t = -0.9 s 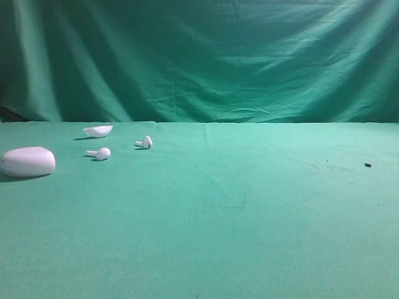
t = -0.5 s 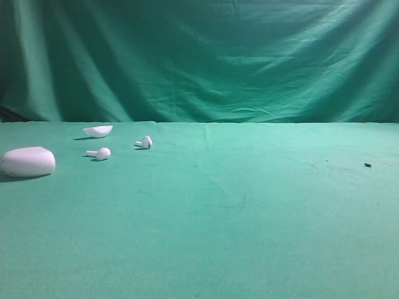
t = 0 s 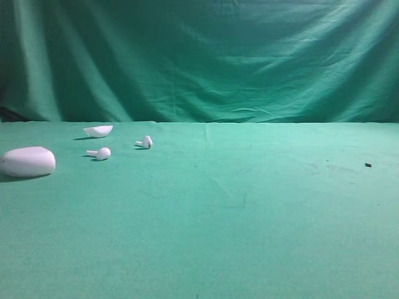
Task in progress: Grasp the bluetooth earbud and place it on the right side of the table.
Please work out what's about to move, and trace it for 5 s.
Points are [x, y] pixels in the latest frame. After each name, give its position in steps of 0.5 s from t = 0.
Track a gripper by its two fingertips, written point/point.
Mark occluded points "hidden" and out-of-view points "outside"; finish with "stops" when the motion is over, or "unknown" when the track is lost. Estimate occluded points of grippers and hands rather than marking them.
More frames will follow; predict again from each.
white bluetooth earbud: [145, 142] [145, 142] [145, 142] [145, 142] [145, 142] [145, 142] [145, 142] [148, 130] [160, 78] [306, 26] hidden
black robot gripper: outside outside outside outside [167, 78]/[182, 79] [124, 125]/[163, 122] [126, 146]/[168, 142] [138, 136]/[164, 134] [154, 81]/[168, 81] [298, 30]/[316, 29] outside

